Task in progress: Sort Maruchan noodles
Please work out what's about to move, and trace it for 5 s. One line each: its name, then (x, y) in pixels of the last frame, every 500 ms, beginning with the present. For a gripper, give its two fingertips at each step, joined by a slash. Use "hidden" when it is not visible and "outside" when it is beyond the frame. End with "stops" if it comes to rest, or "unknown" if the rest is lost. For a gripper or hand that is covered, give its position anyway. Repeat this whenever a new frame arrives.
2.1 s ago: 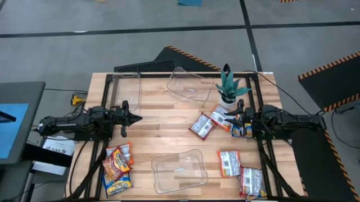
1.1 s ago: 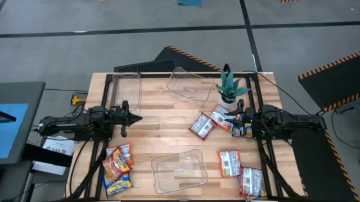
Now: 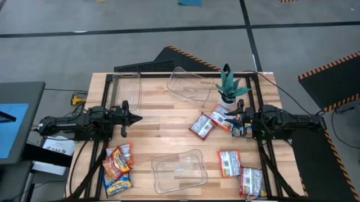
robot's right gripper: (225, 120)/(224, 115) (225, 120)/(224, 115) (225, 120)/(224, 115) (233, 113)/(232, 107) (237, 110)/(235, 105) (228, 96)/(229, 92) (218, 99)/(221, 93) (216, 127)/(219, 122) (207, 132)/(209, 125) (202, 141)/(201, 134) (202, 137)/(202, 131)

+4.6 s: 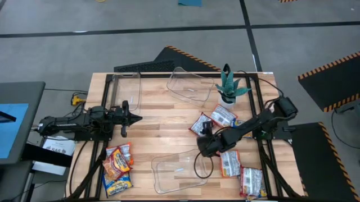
red Maruchan noodle packet with white label: (202, 126) (203, 126) (203, 127) (197, 102) (191, 77) (187, 81) (186, 90) stops
robot's left gripper: (142, 118)/(142, 118) (142, 118)/(142, 118) (142, 118)/(142, 118) (142, 118)/(142, 118) (142, 118)/(142, 118) (142, 118)/(142, 118) (142, 118)/(142, 118) (140, 118)/(140, 120) (140, 152)/(136, 158) (135, 164)/(131, 172) (132, 162)/(128, 170)
robot's right gripper: (201, 140)/(200, 133) (202, 136)/(202, 131) (201, 132)/(201, 132) (189, 114)/(189, 114) (190, 74)/(190, 74) (187, 82)/(188, 81) (193, 92)/(197, 84) (206, 118)/(209, 109) (207, 122)/(209, 112) stops

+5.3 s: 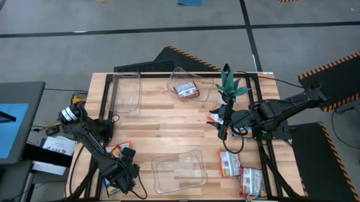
red and orange Maruchan noodle packet: (117, 160) (124, 153) (159, 129) (188, 81) (191, 75) (190, 86) (189, 91) stops
robot's left gripper: (129, 164)/(127, 169) (136, 155)/(136, 155) (165, 115)/(165, 115) (191, 74)/(191, 74) (194, 66)/(194, 66) (192, 67)/(193, 70) (181, 61)/(185, 70) (161, 88)/(161, 97) (147, 106)/(144, 116) (147, 118)/(140, 128) (147, 118)/(142, 128)
robot's right gripper: (207, 122)/(209, 112) (207, 121)/(209, 112) (207, 121)/(209, 112) (206, 121)/(209, 112) (206, 121)/(209, 112) (206, 121)/(209, 112) (206, 121)/(209, 111) (206, 116)/(209, 107) (210, 124)/(214, 116) (242, 166)/(249, 160) (239, 174)/(246, 169)

